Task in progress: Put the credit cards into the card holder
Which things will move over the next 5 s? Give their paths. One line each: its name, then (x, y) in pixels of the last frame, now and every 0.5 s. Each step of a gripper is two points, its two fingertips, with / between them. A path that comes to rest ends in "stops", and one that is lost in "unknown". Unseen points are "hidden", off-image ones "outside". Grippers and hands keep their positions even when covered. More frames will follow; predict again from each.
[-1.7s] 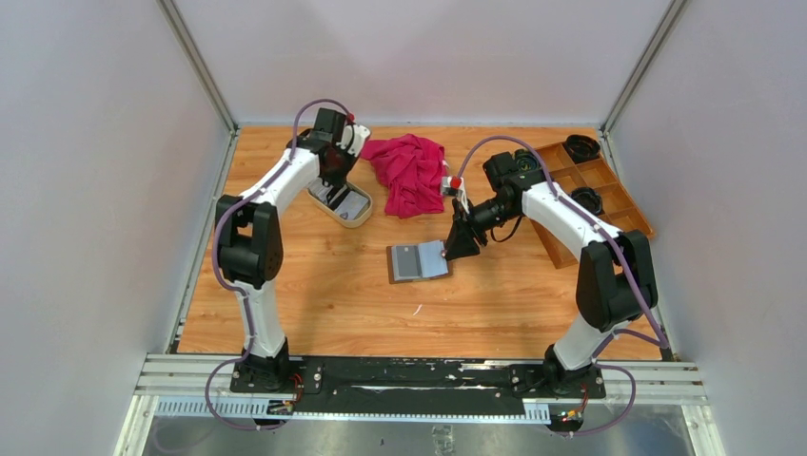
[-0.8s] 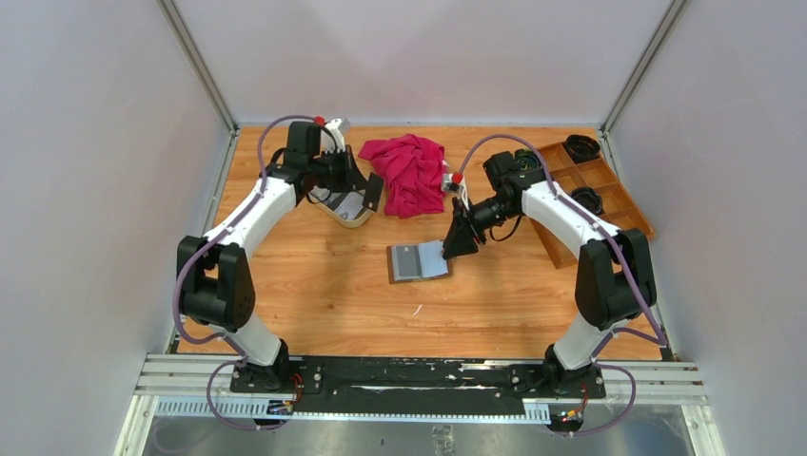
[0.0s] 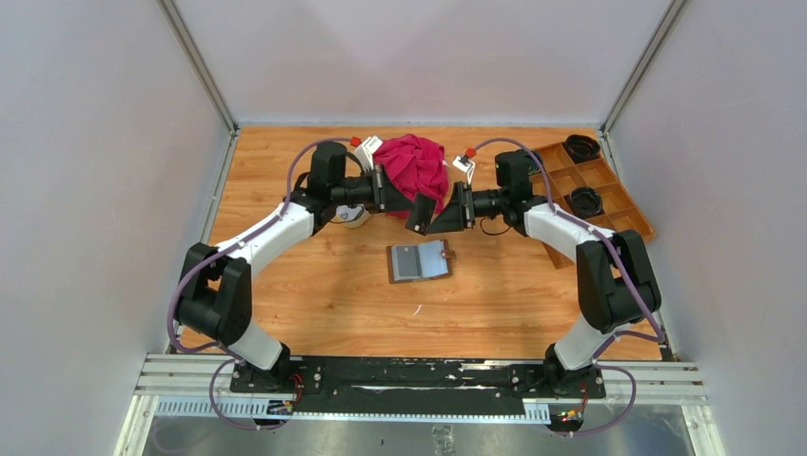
black credit card: (420, 213) (427, 219) (432, 228) (435, 234) (435, 236) (436, 236) (437, 234) (438, 231) (440, 228) stops
robot's left gripper: (414, 206)/(414, 206) (425, 213)/(425, 213) (416, 223)/(427, 225) (430, 233)/(436, 235) (435, 231)/(439, 232) (438, 231)/(438, 231) (438, 230)/(438, 230) (441, 224)/(441, 224) (439, 224)/(443, 224) (442, 224)/(442, 224) (440, 217)/(440, 217)

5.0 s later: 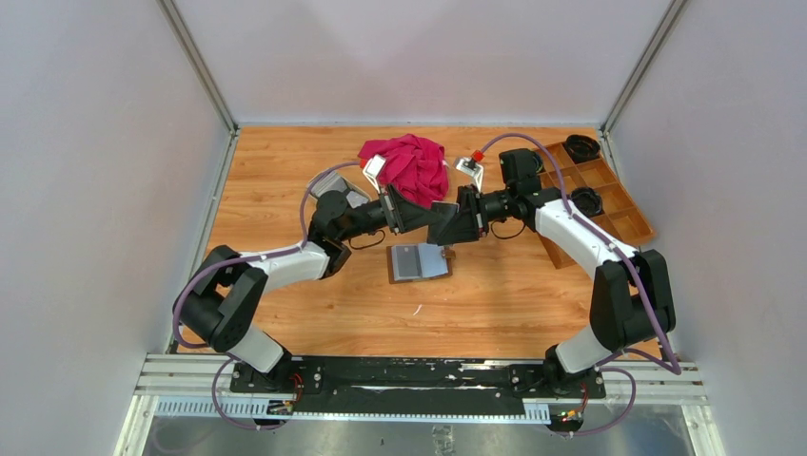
robot's right gripper: (437, 241)/(436, 239) (436, 235)/(436, 235) (438, 236)/(438, 235) (441, 238)/(440, 237) (439, 234)/(439, 234) (447, 235)/(446, 231) (447, 227)/(447, 227) (448, 232)/(447, 227) (448, 228)/(448, 228) (448, 229)/(448, 228) (463, 228)/(460, 220)

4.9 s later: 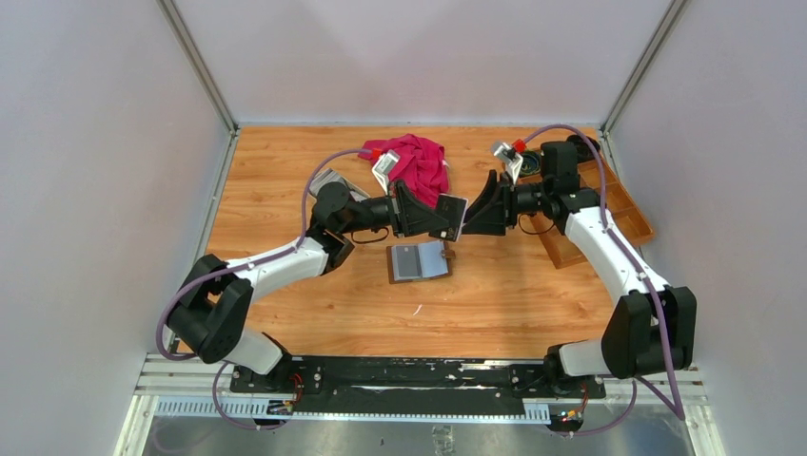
black credit card: (448, 218) (448, 221) (448, 224) (448, 224) (448, 222) (447, 224) (448, 228) (450, 231) stops
robot's left gripper: (449, 223)/(449, 223) (448, 228)/(448, 228) (448, 229)/(448, 229) (448, 228)/(448, 228) (448, 228)/(448, 228) (449, 232)/(449, 232) (450, 234)/(450, 234) (452, 237)/(452, 237) (451, 243)/(451, 243) (451, 242)/(451, 242) (446, 237)/(448, 241)
robot's right gripper: (462, 229)/(459, 220) (463, 228)/(460, 220) (464, 228)/(461, 220) (462, 224)/(461, 222) (462, 221)/(461, 219) (460, 220)/(460, 219) (459, 220)/(459, 219) (459, 220)/(458, 219) (474, 213)/(472, 207) (456, 223)/(455, 220) (454, 223)/(454, 223)

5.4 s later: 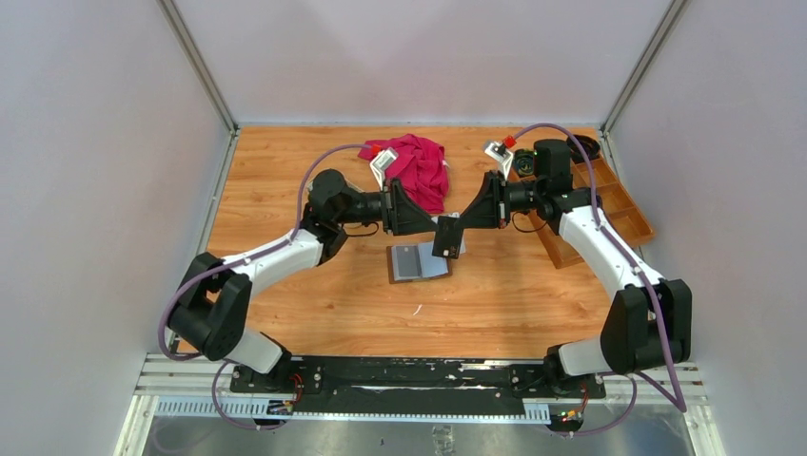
black credit card: (448, 237) (447, 238) (443, 239) (426, 234) (391, 213) (375, 202) (367, 198) (360, 194) (371, 196) (412, 214) (445, 247)
robot's left gripper: (437, 224)/(437, 226) (438, 220)/(438, 220) (433, 216)/(433, 216) (417, 207)/(417, 207) (379, 173)/(379, 173) (338, 174)/(345, 174) (342, 186)/(348, 184) (347, 177)/(348, 177) (321, 166)/(327, 164) (320, 181)/(341, 188) (340, 225)/(369, 233)
robot's right gripper: (454, 224)/(454, 224) (454, 225)/(454, 225) (450, 226)/(450, 226) (432, 223)/(432, 223) (391, 200)/(391, 200) (380, 190)/(380, 190) (369, 184)/(369, 184) (364, 184)/(364, 184) (370, 189)/(370, 189) (421, 206)/(421, 206) (454, 246)/(454, 246)

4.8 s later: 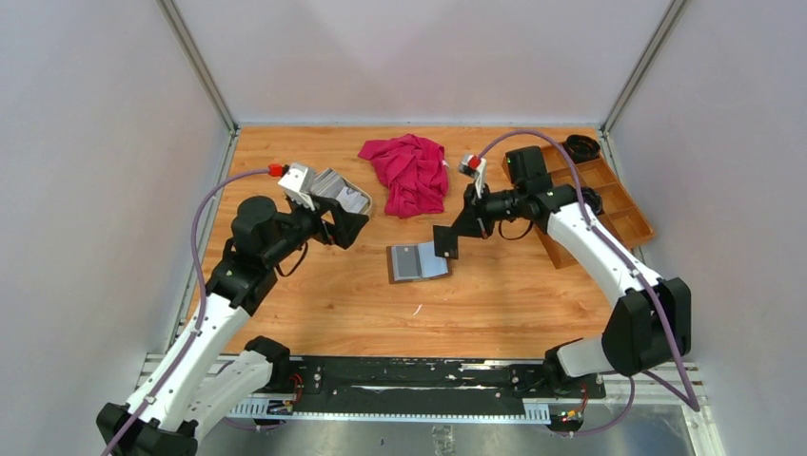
black credit card: (445, 242) (445, 256) (442, 255) (439, 254) (435, 254) (431, 254) (430, 257) (429, 261) (429, 260) (429, 256) (430, 250)
robot's left gripper: (335, 202)/(366, 215) (348, 244)/(374, 248) (349, 257)/(372, 257) (362, 272)/(382, 270) (378, 262)/(389, 262) (395, 264)/(401, 265) stops
robot's right gripper: (449, 232)/(449, 232) (450, 248)/(450, 248) (446, 245)/(446, 245) (445, 245)/(445, 245) (437, 241)/(437, 241) (436, 243)/(436, 243) (435, 245)/(435, 245) (434, 252)/(434, 252) (433, 251)/(433, 251) (433, 247)/(433, 247) (434, 237)/(434, 237)

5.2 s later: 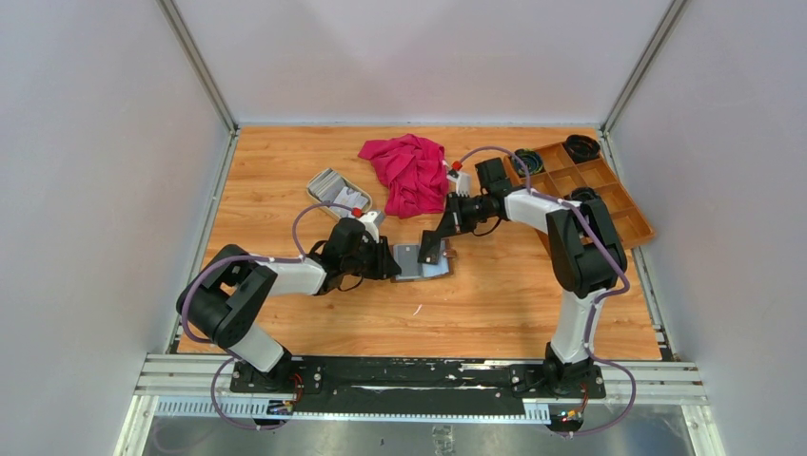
black credit card: (430, 247) (429, 247) (428, 255) (429, 260) (428, 261) stops
robot's right gripper: (434, 236)/(434, 236) (433, 236)/(433, 236) (431, 243)/(431, 243) (432, 251)/(432, 251) (433, 252)/(433, 252) (429, 251)/(429, 251) (426, 251)/(426, 251) (424, 252)/(424, 252) stops

